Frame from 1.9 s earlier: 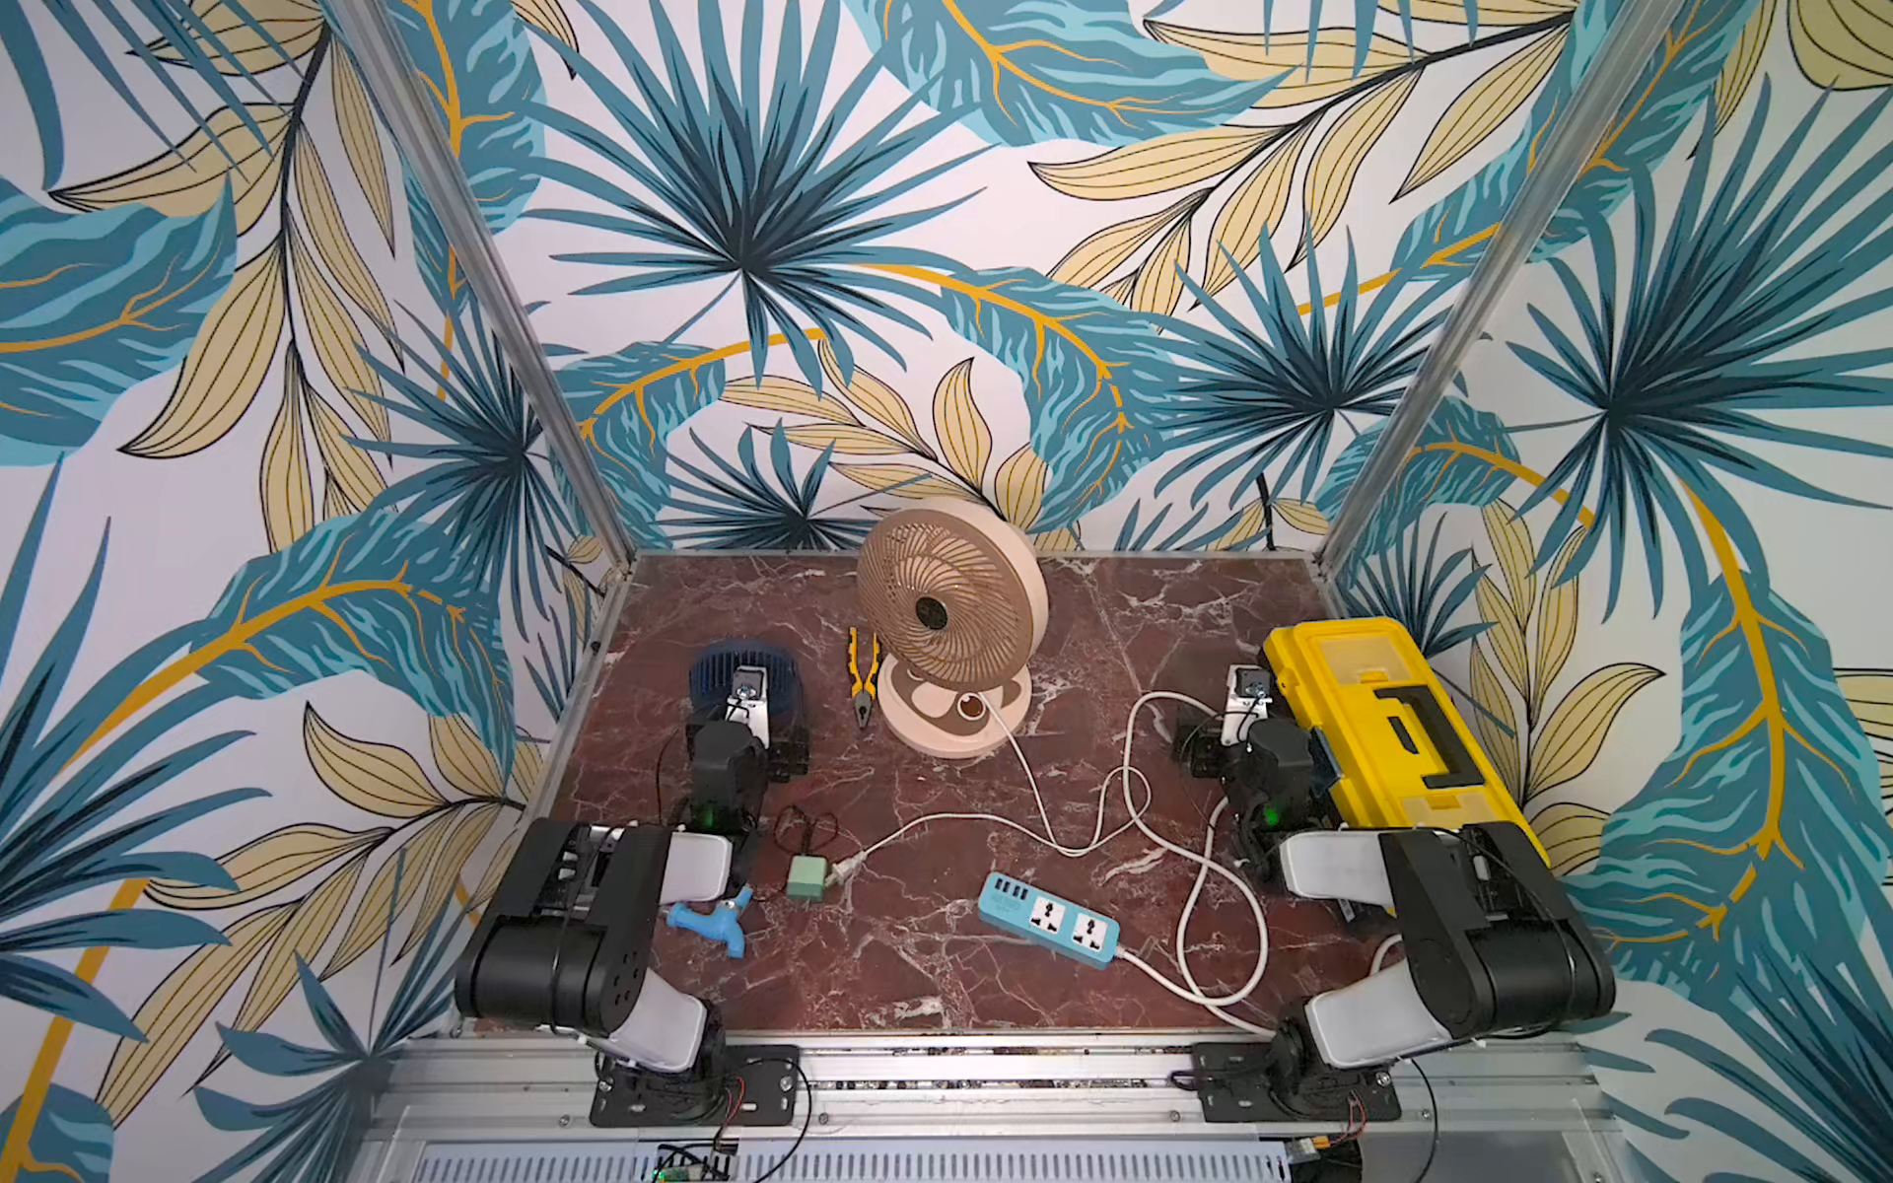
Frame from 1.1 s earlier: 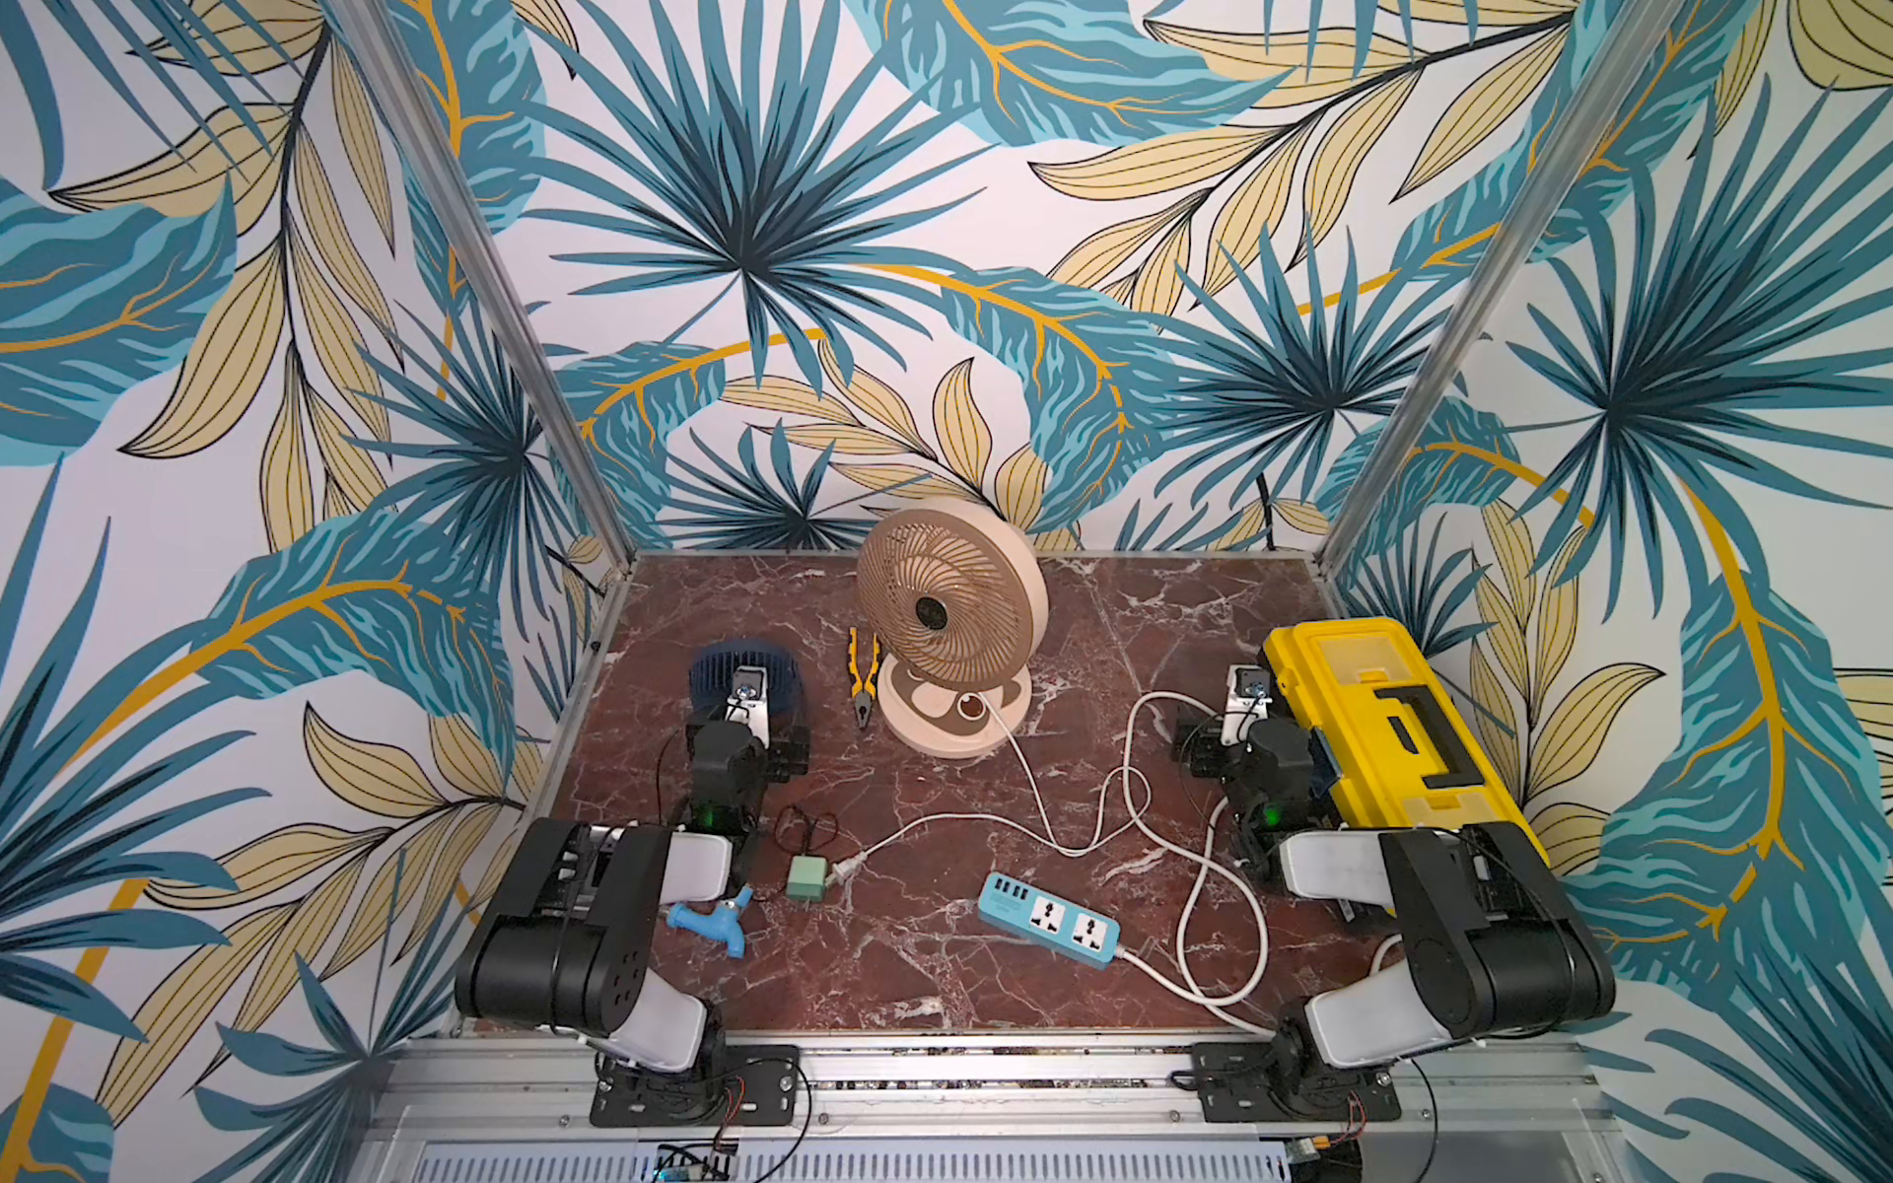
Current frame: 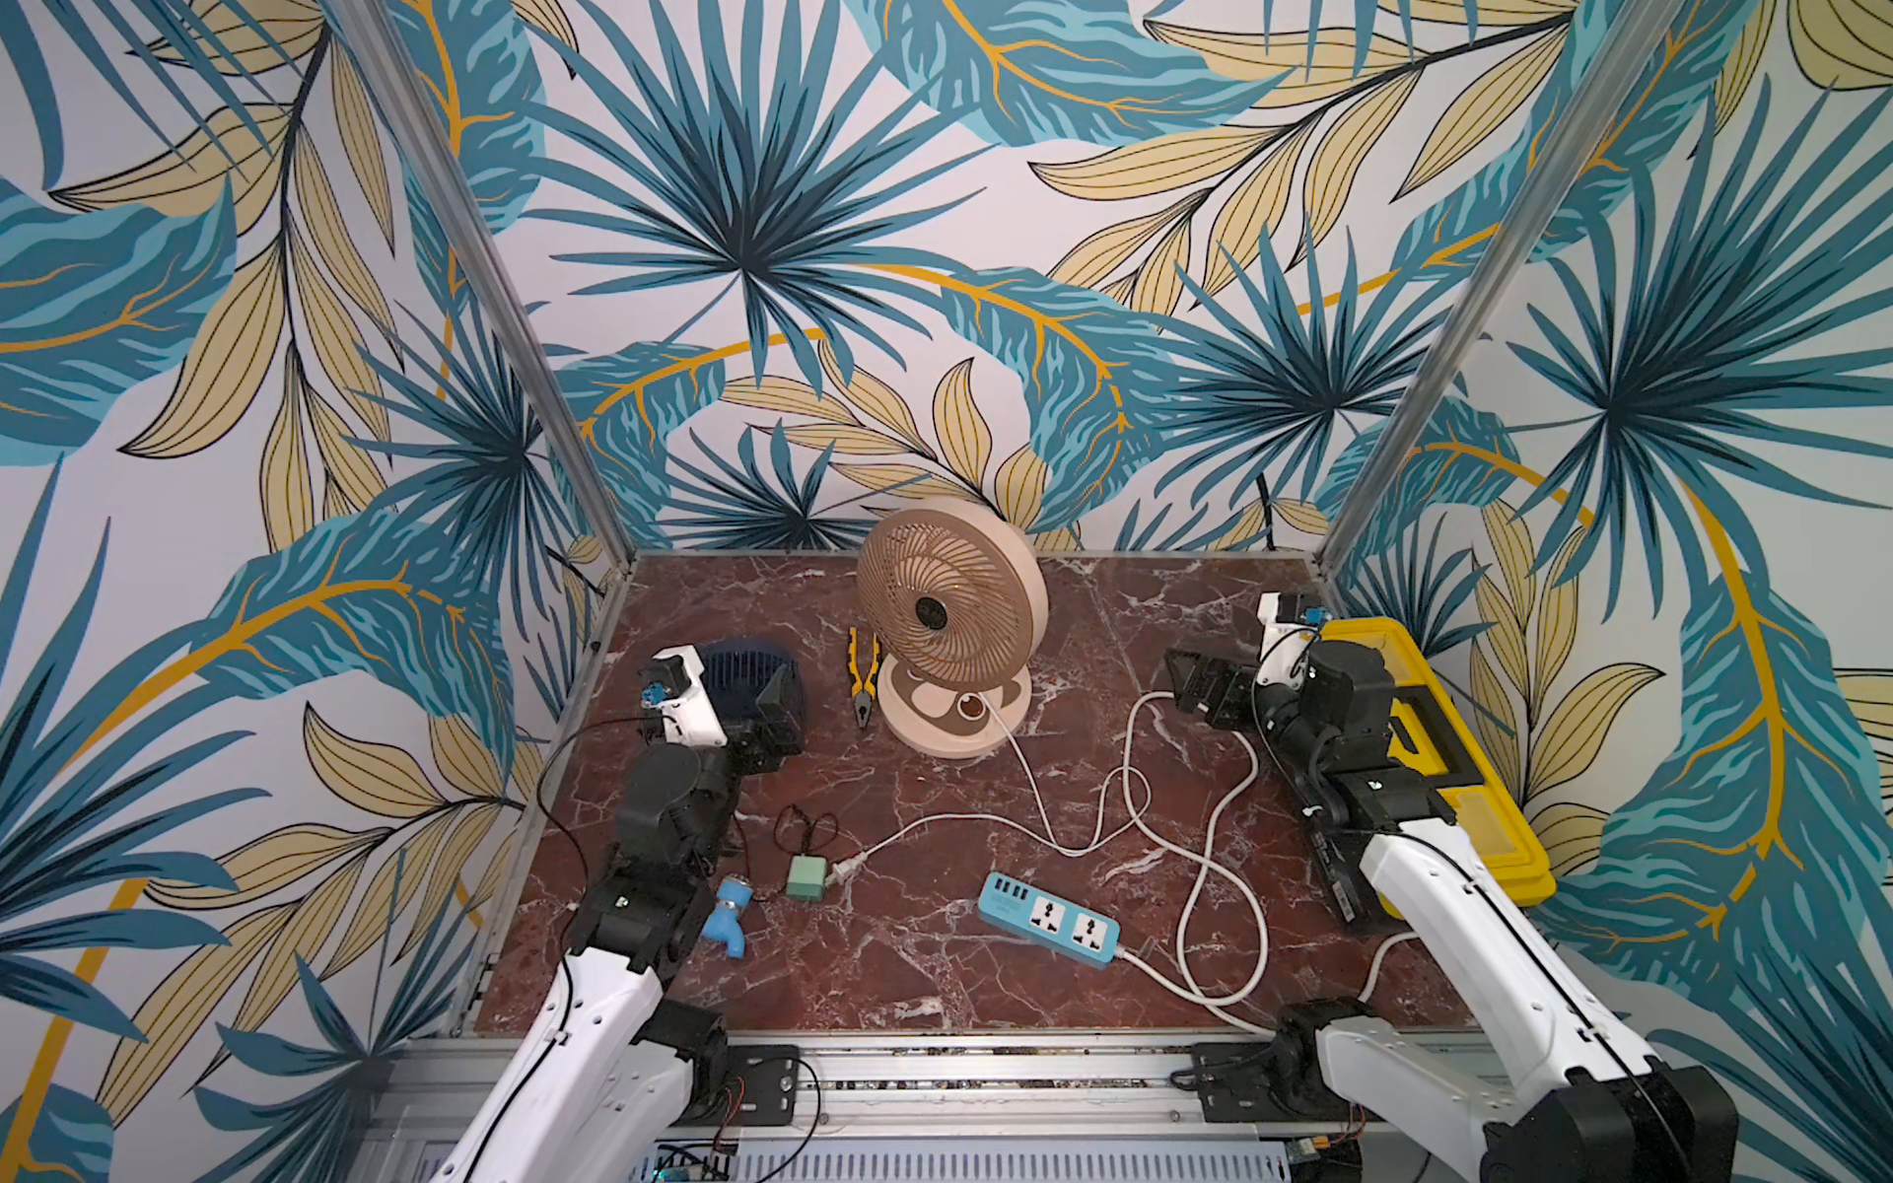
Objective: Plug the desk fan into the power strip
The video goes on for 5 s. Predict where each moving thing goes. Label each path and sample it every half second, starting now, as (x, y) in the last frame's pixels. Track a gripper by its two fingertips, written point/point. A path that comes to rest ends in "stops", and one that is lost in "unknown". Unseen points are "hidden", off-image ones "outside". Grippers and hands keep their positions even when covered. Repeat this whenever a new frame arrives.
beige desk fan: (952, 624) (952, 624) (951, 624) (950, 624) (950, 624) (950, 624) (950, 624) (928, 607) (910, 591) stops
yellow-handled pliers: (861, 674) (861, 674) (860, 674) (859, 674) (858, 674) (858, 674) (858, 674) (841, 669) (824, 668) stops
robot's left gripper: (707, 684)/(786, 672) (769, 729)/(832, 718) (769, 761)/(833, 742) (786, 754)/(846, 739) (788, 756)/(850, 744) (799, 768)/(858, 752) (856, 794)/(888, 782) (885, 772)/(905, 765) (884, 750)/(904, 745) (871, 762)/(924, 760) (944, 779)/(1010, 811)
robot's right gripper: (1168, 653)/(1230, 663) (1130, 694)/(1169, 711) (1034, 704)/(1069, 703) (1000, 671)/(1034, 667) (1000, 652)/(1035, 649) (1009, 693)/(1035, 704) (1003, 714)/(1026, 735) (989, 695)/(1000, 707) (978, 634)/(988, 644) (984, 630)/(1006, 641) (1049, 671)/(1110, 683)

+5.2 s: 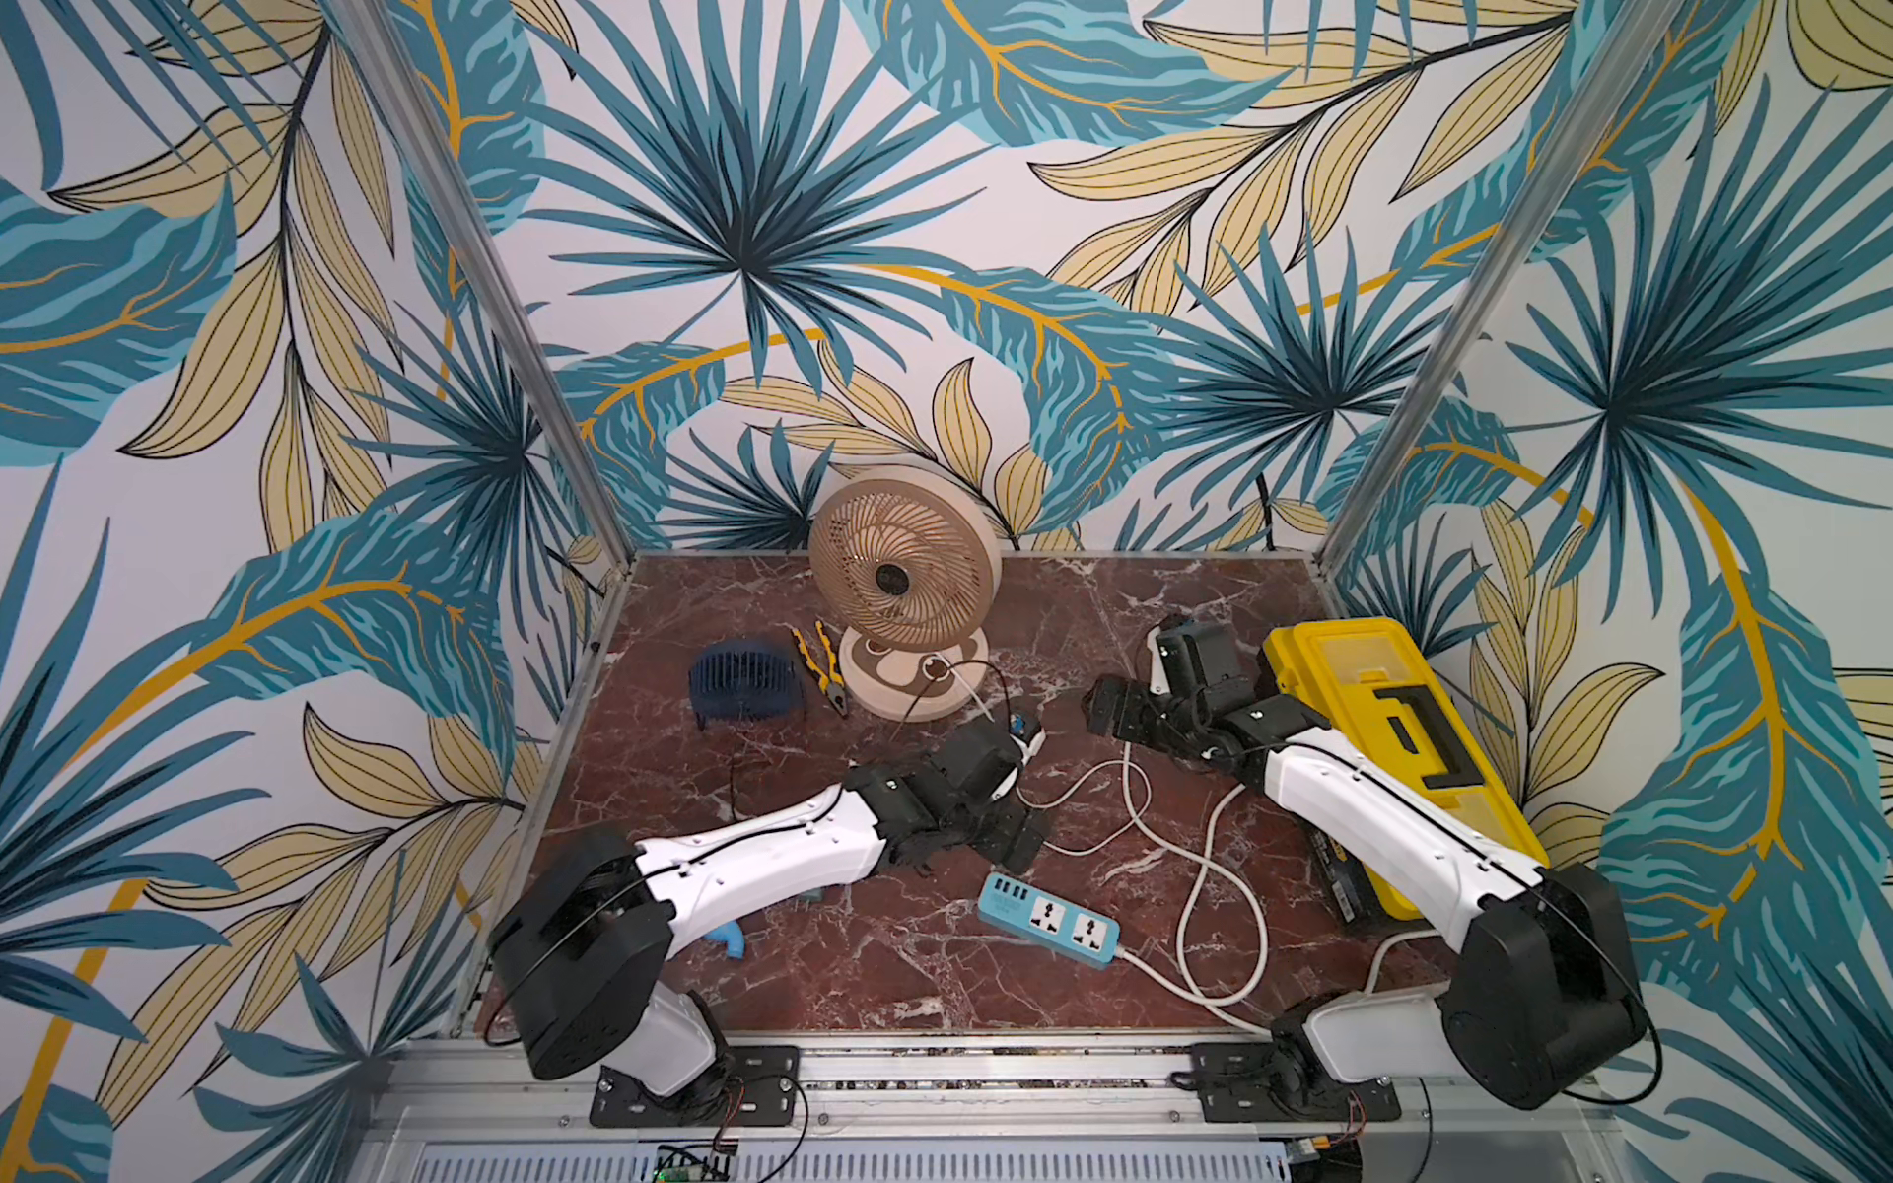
blue power strip: (1050, 917) (1050, 917) (1050, 917) (1050, 917) (1050, 917) (1050, 917) (1050, 917) (1052, 913) (1059, 896) (1065, 881) (1064, 880)
white fan plug: hidden hidden hidden hidden hidden (849, 867) (874, 844) (880, 835) (887, 826) (902, 811) (917, 778)
robot's left gripper: (981, 788)/(1045, 831) (1026, 806)/(1070, 845) (1053, 828)/(1098, 869) (1075, 830)/(1109, 865) (1088, 826)/(1089, 828) (1038, 654)/(1040, 655) (1006, 615)/(1008, 616) (992, 613)/(994, 614) (979, 617)/(982, 617) (966, 603)/(969, 604) (963, 603)/(965, 604)
robot's right gripper: (1086, 702)/(1151, 719) (1152, 728)/(1217, 760) (1149, 738)/(1212, 770) (1152, 754)/(1209, 784) (1151, 760)/(1193, 782) (1092, 777)/(1139, 789) (1038, 850)/(1098, 834) (1010, 919)/(1068, 879) (1018, 892)/(1065, 856) (999, 840)/(1037, 811) (1009, 859)/(1053, 825)

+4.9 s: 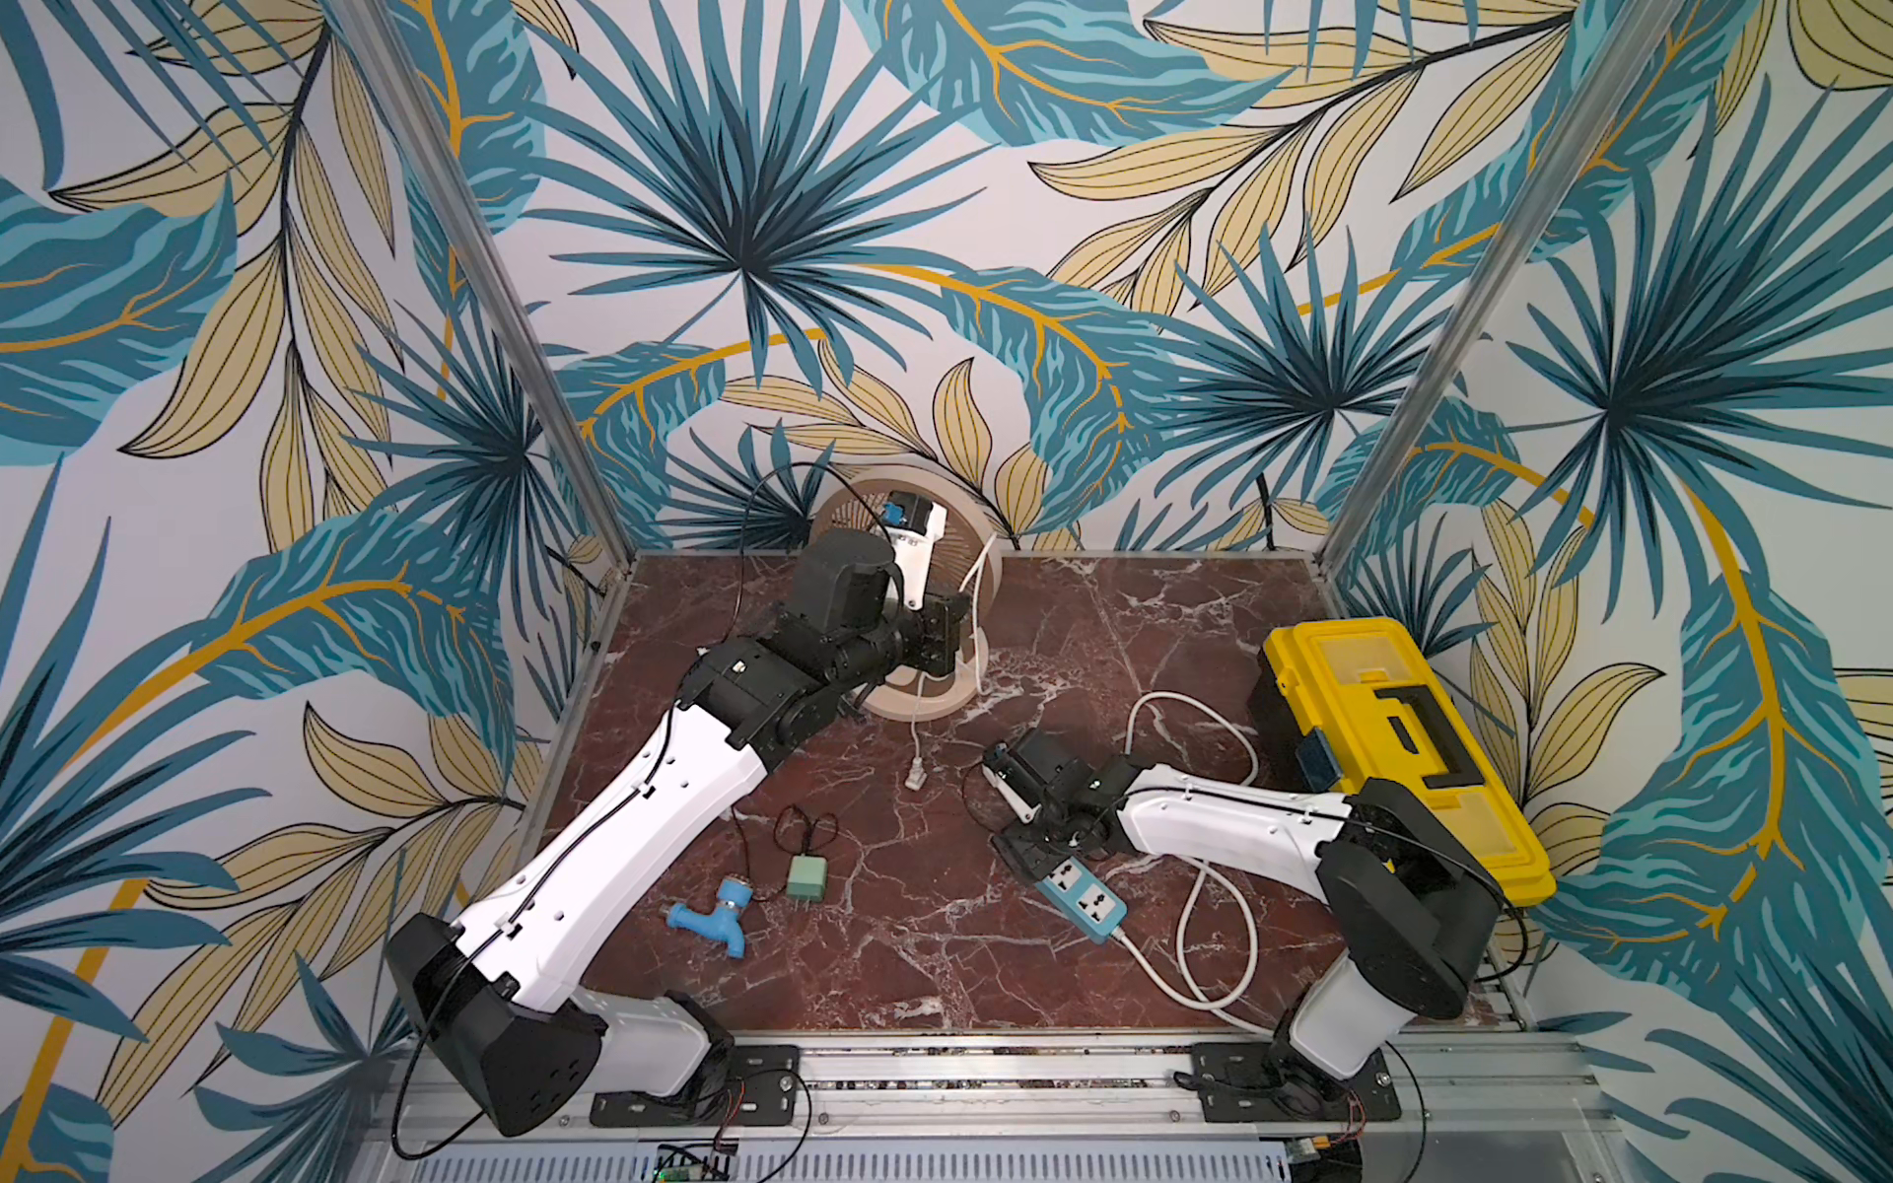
blue power strip: (1065, 881) (1056, 870) (1044, 816) stops
white fan plug: (917, 775) (914, 801) (896, 787) (911, 794) (932, 807) (923, 796) (955, 799) (960, 803) (995, 814) (1053, 810) (1068, 813)
robot's left gripper: (963, 603)/(965, 603) (957, 601)/(960, 602) (948, 601)/(951, 602) (956, 613)/(958, 614) (983, 617)/(985, 617) (993, 613)/(995, 614) (992, 593)/(993, 593) (984, 583)/(985, 583) (967, 573)/(969, 573) (1017, 607)/(1019, 606) (1030, 627)/(1032, 627)
robot's right gripper: (1008, 857)/(1051, 823) (1011, 851)/(1036, 825) (998, 815)/(1027, 774) (982, 822)/(1013, 774) (948, 812)/(960, 776) (937, 816)/(944, 785) (938, 793)/(946, 764) (940, 786)/(941, 781) (979, 786)/(982, 782) (1033, 792)/(1037, 788) (1050, 780)/(1053, 776)

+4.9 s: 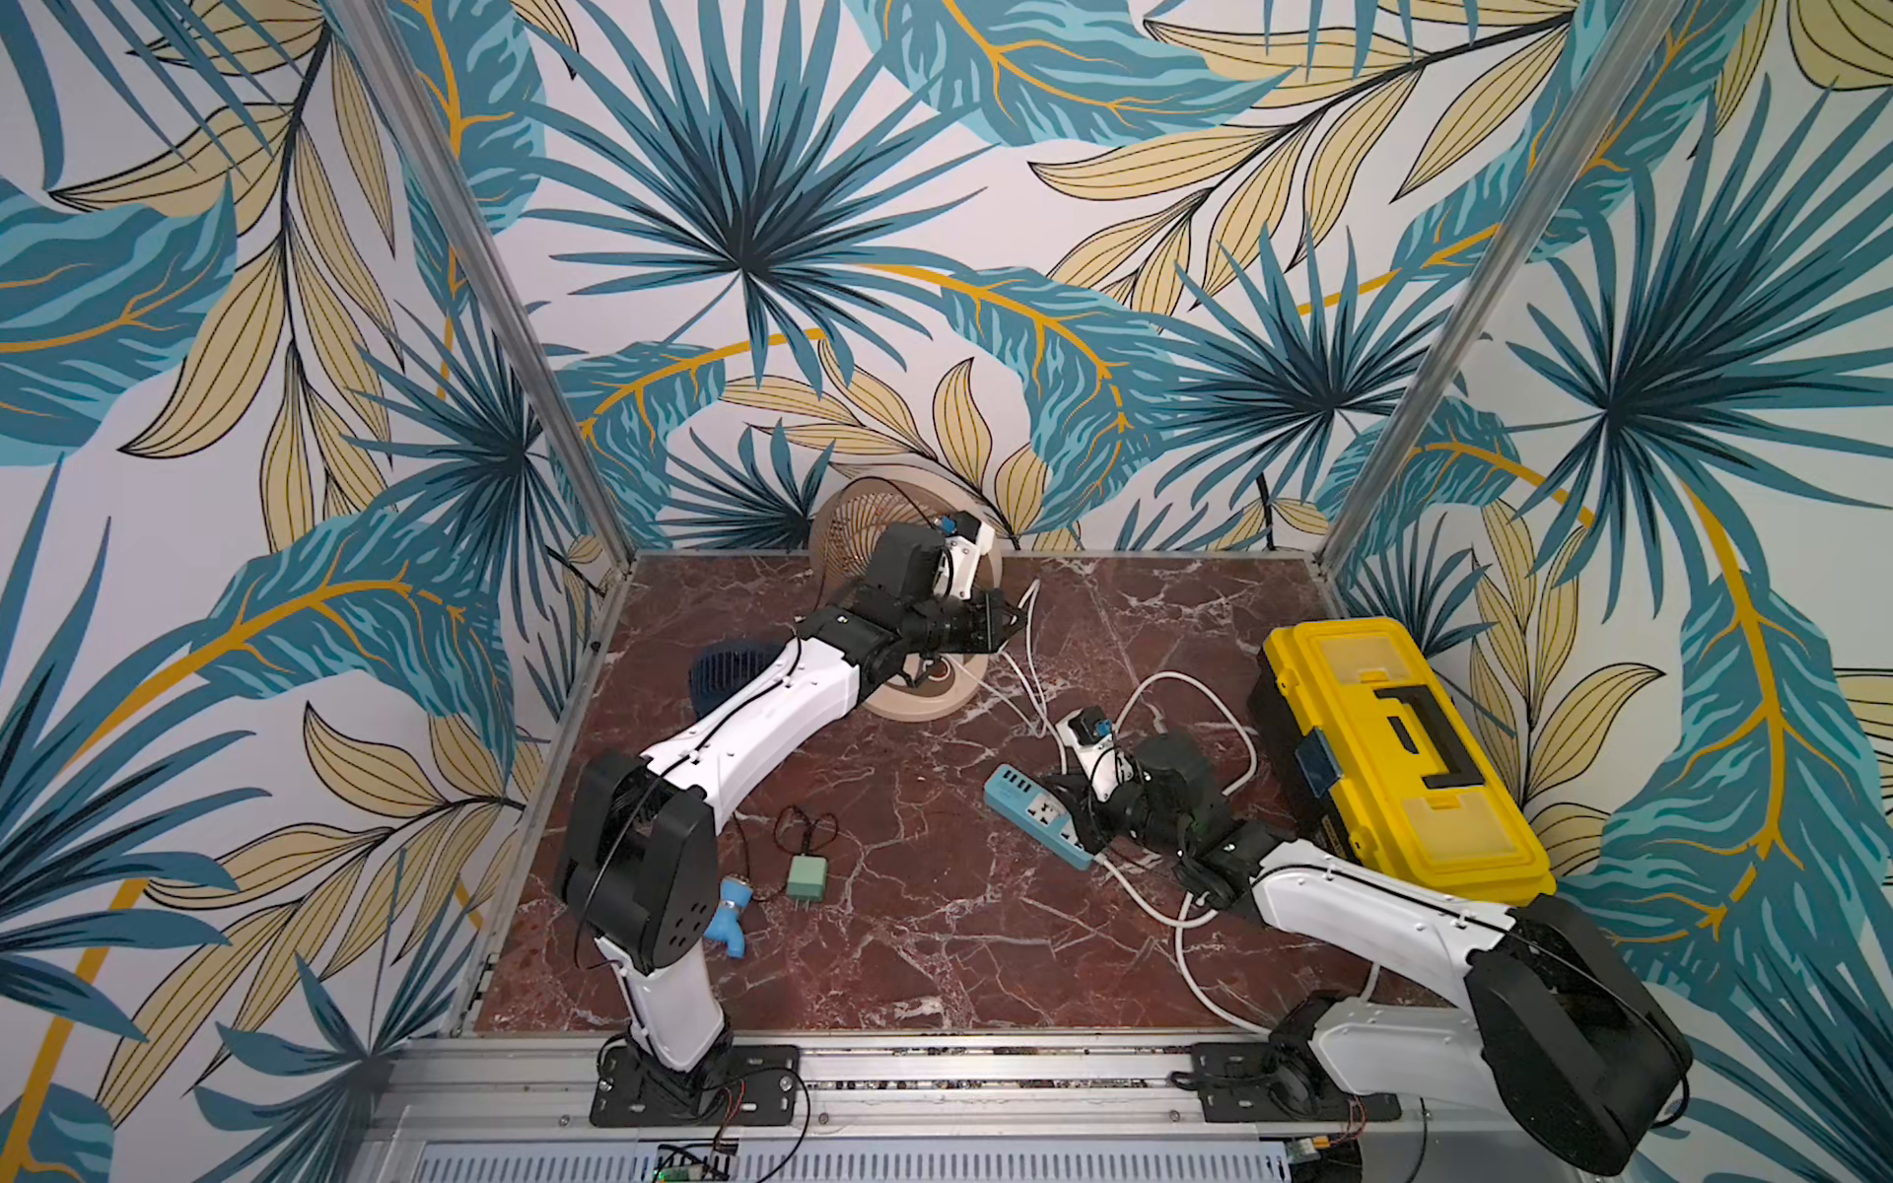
blue power strip: (1044, 816) (1044, 816) (1044, 816) (1044, 816) (1040, 818) (1026, 830) (1008, 837) stops
white fan plug: (1065, 810) (1083, 822) (1083, 825) (1083, 828) (1078, 832) (1063, 845) (1043, 854) stops
robot's left gripper: (1025, 621)/(1027, 621) (1055, 646)/(1057, 646) (1063, 664)/(1065, 664) (1063, 665)/(1064, 665) (1064, 667)/(1065, 667) (1061, 673)/(1062, 673) (1050, 675)/(1062, 675) (1029, 678)/(1065, 678) (993, 669)/(1037, 669) (912, 692)/(975, 695) (800, 782)/(873, 777)
robot's right gripper: (1048, 780)/(1052, 777) (1067, 803)/(1071, 800) (1063, 804)/(1067, 801) (1071, 810)/(1075, 807) (1067, 806)/(1071, 803) (1047, 829)/(1051, 825) (1025, 841)/(1030, 838) (1018, 844)/(1027, 836) (1023, 864)/(1039, 848) (1031, 871)/(1071, 833) (1081, 866)/(1135, 832)

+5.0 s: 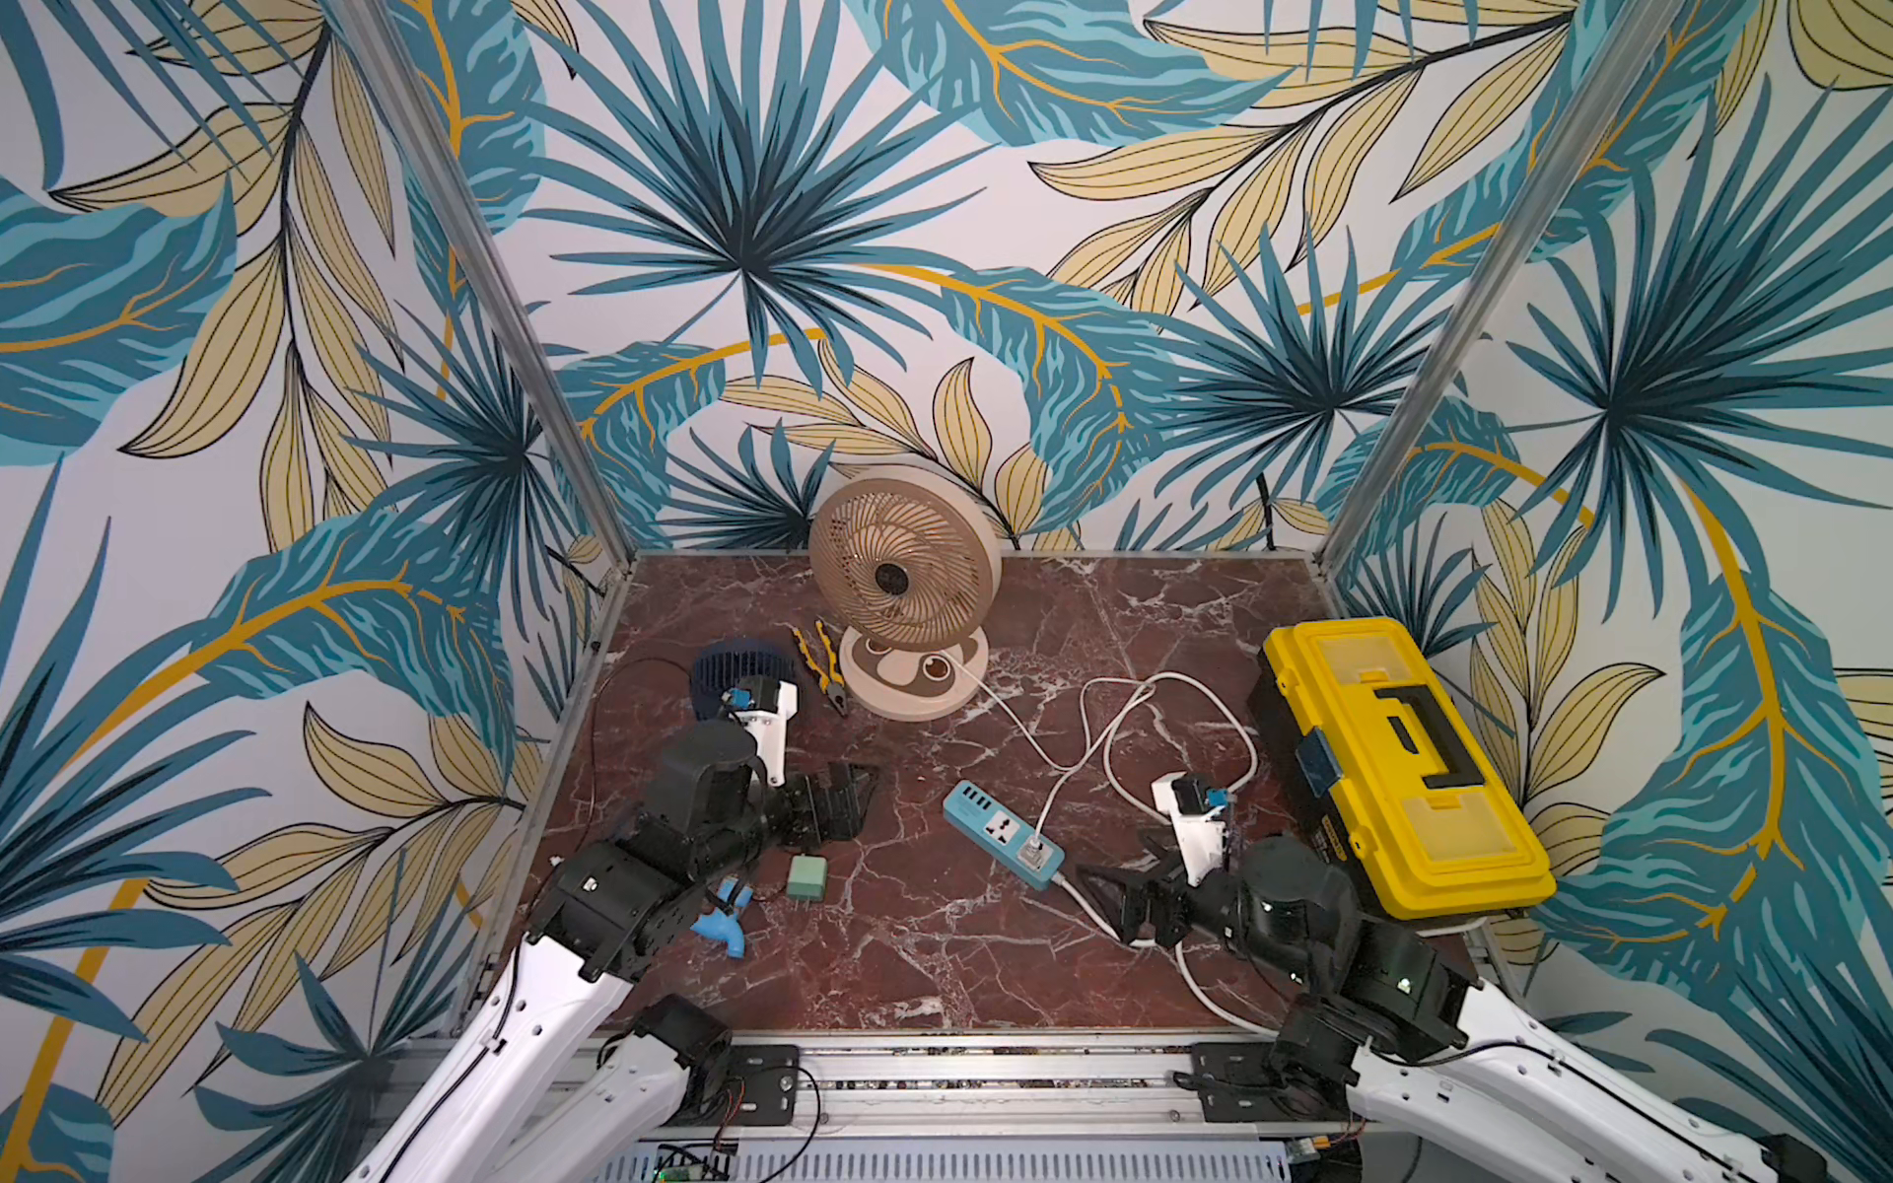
green power adapter: (808, 875) (808, 875) (808, 875) hidden hidden hidden hidden (932, 775) (958, 779) (970, 784) (976, 786)
robot's left gripper: (804, 776)/(877, 772) (766, 835)/(842, 815) (758, 858)/(831, 843) (783, 879)/(837, 872) (789, 887)/(838, 881) (805, 890)/(840, 888) (830, 857)/(864, 859) (904, 787)/(936, 797) (944, 776)/(974, 795) (956, 776)/(986, 798) (959, 782)/(990, 803)
robot's right gripper: (1079, 869)/(1133, 834) (1040, 834)/(1098, 803) (1025, 846)/(1084, 811) (1016, 832)/(1075, 805) (1017, 820)/(1075, 800) (1015, 823)/(1068, 807) (1008, 829)/(1061, 813) (994, 782)/(1038, 769) (972, 751)/(994, 749) (964, 775)/(982, 774) (963, 790)/(974, 787)

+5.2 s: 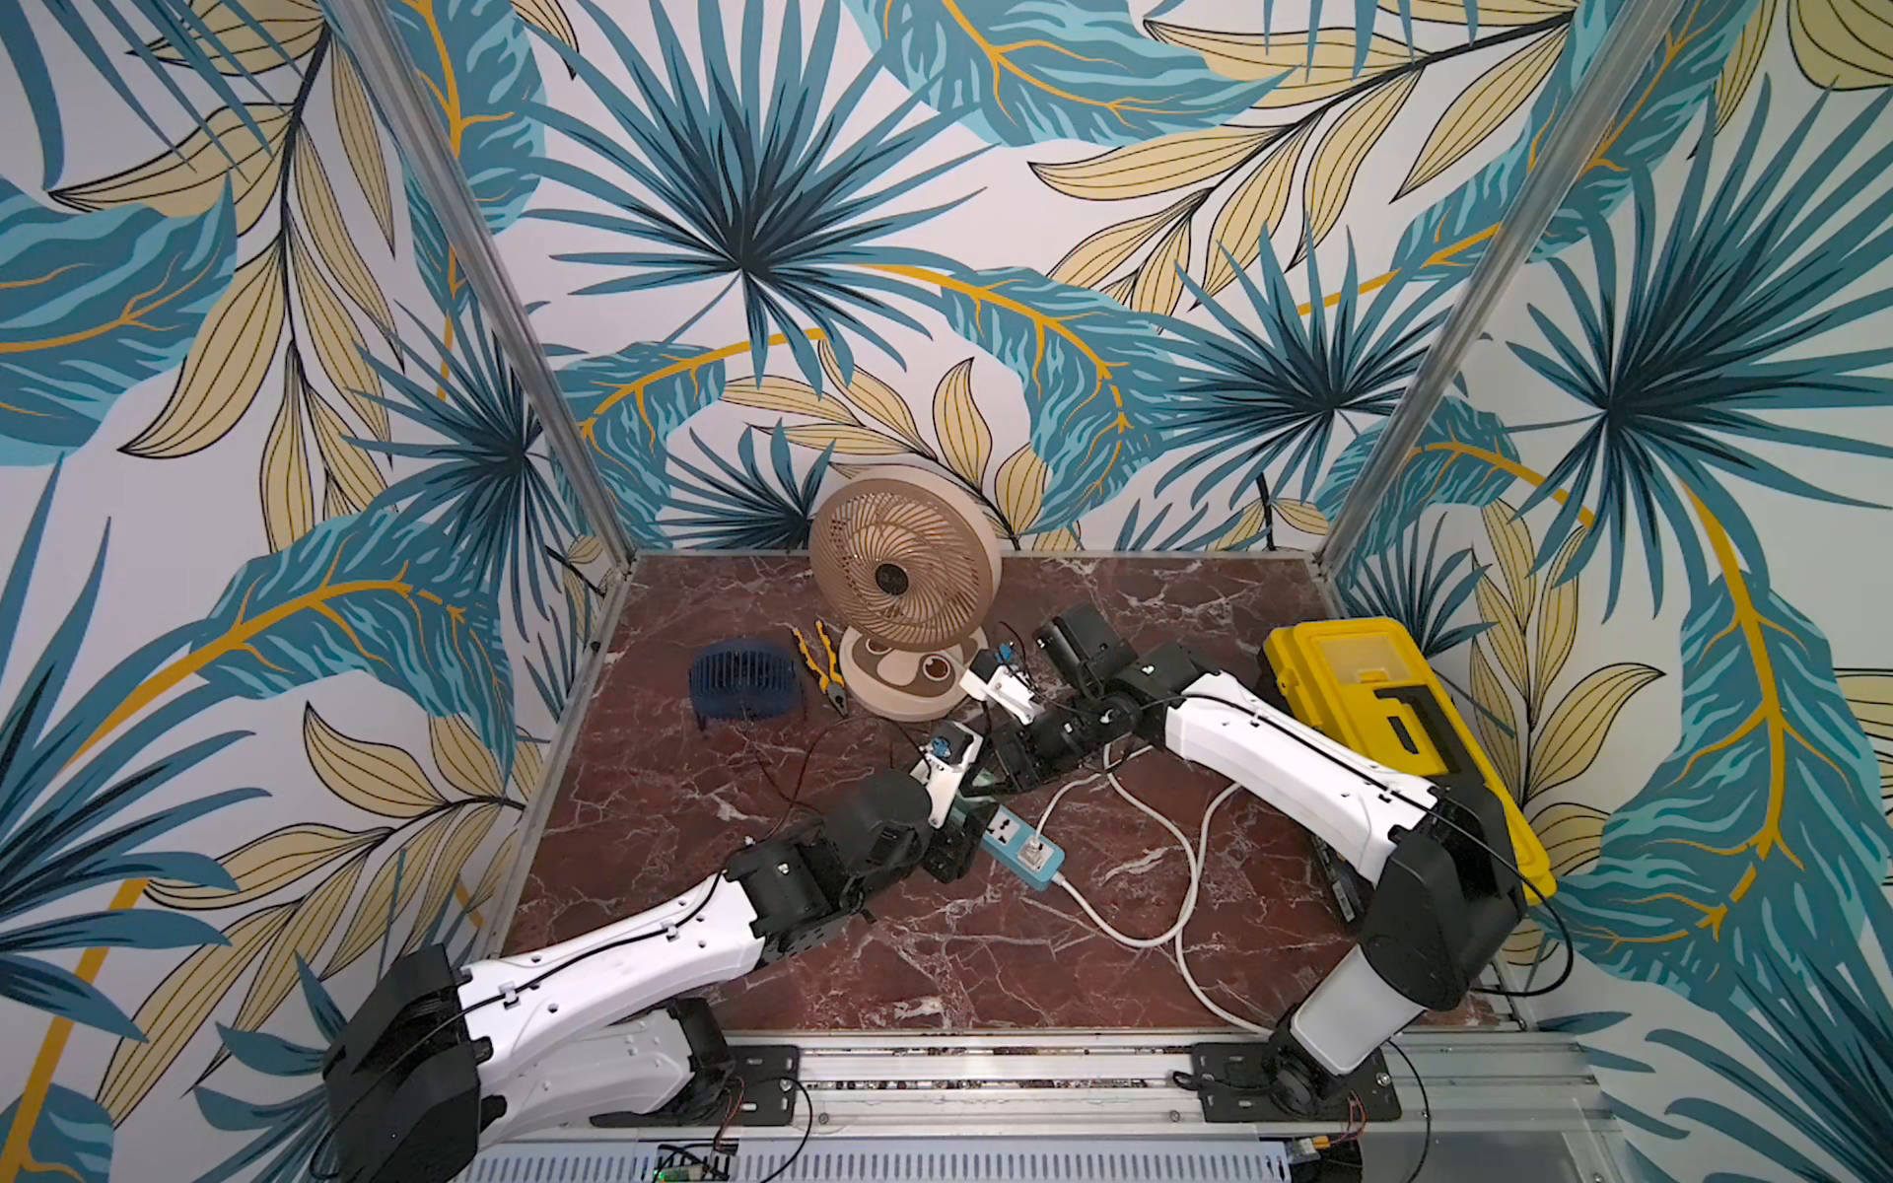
green power adapter: (979, 787) (997, 775) (1020, 751) (1031, 713) (1026, 725) (1014, 771) (1000, 807) (1000, 813) (1003, 819) stops
robot's left gripper: (951, 778)/(995, 807) (904, 756)/(978, 790) (868, 761)/(943, 774) (866, 737)/(940, 746) (839, 736)/(911, 736) (823, 734)/(895, 731) stops
robot's right gripper: (965, 789)/(976, 786) (983, 787)/(997, 781) (1008, 756)/(1022, 747) (1032, 706)/(1048, 696) (1022, 746)/(1036, 735) (1007, 783)/(1018, 770) (987, 809)/(998, 794) (987, 816)/(998, 801) (990, 823)/(1001, 808) stops

